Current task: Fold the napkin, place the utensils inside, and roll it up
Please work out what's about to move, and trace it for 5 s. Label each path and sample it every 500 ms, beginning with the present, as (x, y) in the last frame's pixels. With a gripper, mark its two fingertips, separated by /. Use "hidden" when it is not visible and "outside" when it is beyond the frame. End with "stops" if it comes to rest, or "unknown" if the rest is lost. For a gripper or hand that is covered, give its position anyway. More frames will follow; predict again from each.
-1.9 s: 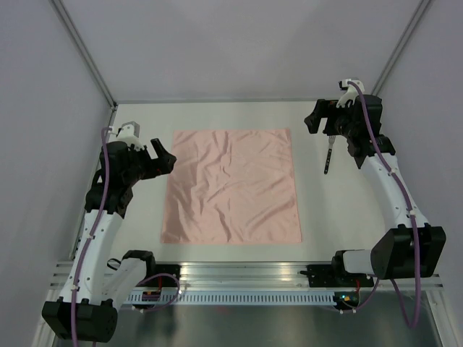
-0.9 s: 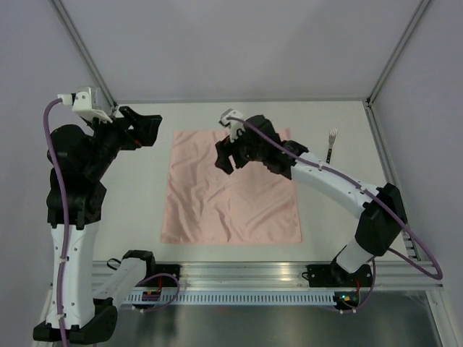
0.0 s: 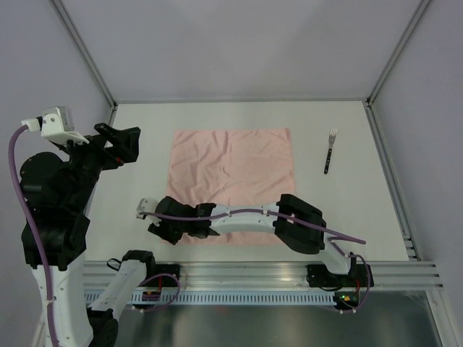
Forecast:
pink cloth napkin: (231, 187) (231, 187) (231, 187) (231, 187) (230, 188) (227, 189) (231, 187) (235, 183) (239, 180) (244, 177) (246, 174)
robot's left gripper: (109, 133)/(138, 127) (108, 134)/(136, 127) (109, 136)/(138, 129) (110, 137)/(138, 130) (112, 138)/(140, 132) (113, 137)/(141, 131) (119, 134)/(147, 128) (127, 132)/(154, 127) (134, 136)/(159, 131) (139, 141)/(163, 136) (139, 141)/(164, 136)
robot's right gripper: (162, 237)/(165, 229) (160, 243)/(164, 233) (162, 244)/(166, 234) (163, 238)/(164, 236) (164, 236)/(164, 236) (156, 227)/(156, 227) (168, 193)/(168, 193) (201, 165)/(201, 165) (224, 151)/(224, 151) (247, 139)/(247, 139) (261, 133)/(261, 133)

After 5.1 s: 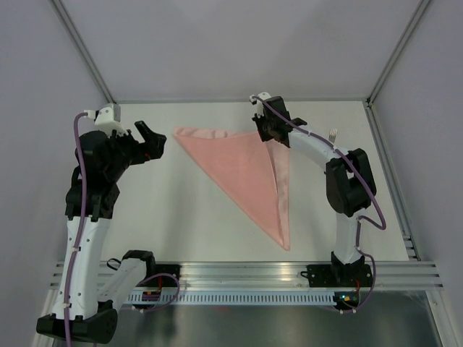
robot's left gripper: (139, 141)/(164, 136) (140, 142)/(165, 137) (141, 143)/(165, 139) (142, 143)/(166, 139) (142, 145)/(166, 140) (144, 146)/(167, 142) (154, 152)/(175, 149) (159, 151)/(179, 149) stops
robot's right gripper: (263, 132)/(263, 132) (270, 130)/(270, 130) (279, 125)/(279, 125) (283, 127)/(283, 127) (282, 133)/(282, 133) (283, 136)/(294, 133) (323, 146)/(335, 146) (326, 148)/(338, 149) (328, 151)/(335, 152) (331, 151)/(331, 151) (331, 144)/(331, 144)

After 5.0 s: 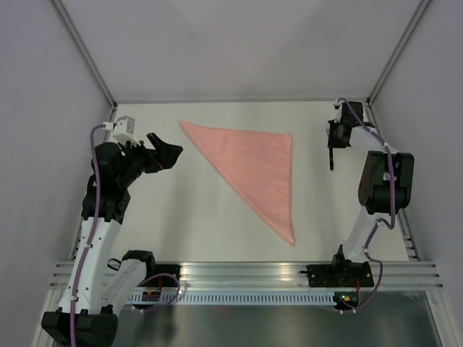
black-handled fork: (330, 147) (287, 142) (241, 157) (227, 169) (229, 171) stops
robot's left gripper: (161, 151)/(180, 147) (160, 146)/(180, 142) (154, 138)/(174, 134) (152, 140)/(173, 136) (152, 140)/(173, 136) (152, 140)/(173, 136) (152, 140)/(173, 136) (152, 140)/(173, 136) (155, 137)/(176, 134) (212, 157)/(231, 170) (248, 199)/(261, 223)
robot's right gripper: (331, 145)/(331, 145) (287, 142)/(287, 142) (243, 156)/(243, 156) (226, 169)/(226, 169) (230, 172)/(230, 172) (230, 173)/(230, 173) (231, 173)/(231, 173) (231, 174)/(232, 173) (229, 173)/(235, 169) (276, 117)/(285, 116) (303, 126)/(312, 126)

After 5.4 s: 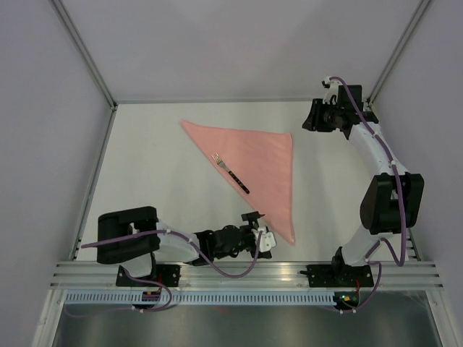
pink cloth napkin: (251, 171) (251, 171) (251, 171) (251, 170) (251, 170) (251, 170) (250, 165) (249, 161) (247, 159) (246, 157) (245, 155)
robot's left gripper: (266, 216)/(274, 241) (286, 228)/(290, 252) (289, 231)/(292, 251) (291, 234)/(292, 247) (291, 239)/(291, 241) (294, 235)/(294, 235) (285, 203)/(285, 203) (260, 176)/(260, 176) (233, 161)/(233, 161) (223, 157)/(223, 157) (218, 157)/(218, 157)

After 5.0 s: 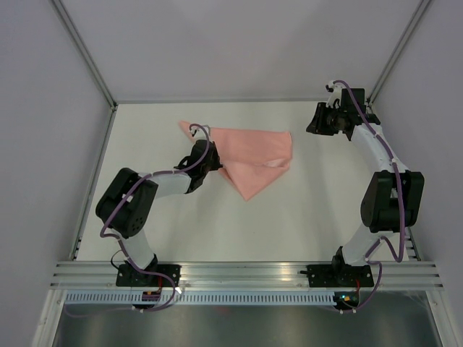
robot's left gripper: (218, 157)/(218, 157) (214, 159)/(214, 159) (214, 154)/(214, 154) (211, 150)/(217, 149) (199, 150)/(211, 146) (173, 127)/(182, 120) (178, 135)/(185, 127) (181, 130)/(185, 124) (185, 127)/(185, 126) (190, 126)/(190, 126) (194, 122)/(194, 122)
robot's right gripper: (308, 129)/(313, 129) (300, 134)/(305, 134) (295, 139)/(300, 139) (294, 140)/(299, 140) (293, 140)/(299, 140) (291, 141)/(296, 140) (291, 140)/(296, 140) (291, 140)/(296, 140) (290, 141)/(295, 140) (284, 143)/(288, 142) (255, 160)/(259, 158)

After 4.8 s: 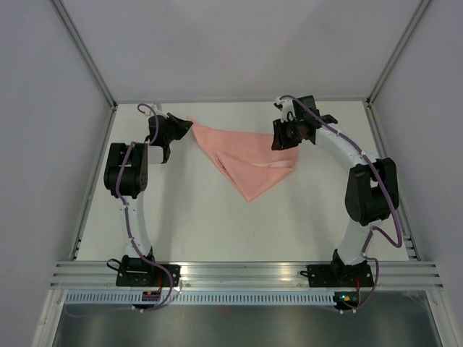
pink cloth napkin: (250, 155) (250, 155) (251, 156) (251, 157) (253, 158) (254, 159) (256, 160) (259, 162) (261, 163) stops
robot's left gripper: (192, 123)/(192, 123) (200, 121)/(200, 121) (212, 125)/(212, 125) (218, 130)/(218, 130) (222, 131)/(222, 131) (226, 132)/(226, 132) (231, 136)/(231, 136) (241, 149)/(241, 149) (247, 171)/(247, 171) (250, 183)/(250, 183) (250, 189)/(251, 190)
robot's right gripper: (273, 148)/(277, 146) (249, 164)/(253, 162) (237, 163)/(239, 162) (226, 163)/(228, 163) (224, 167)/(226, 166) (224, 168)/(227, 167) (224, 147)/(226, 146) (247, 137)/(249, 136) (259, 149)/(262, 148) (262, 156)/(265, 155) (263, 157)/(266, 156)

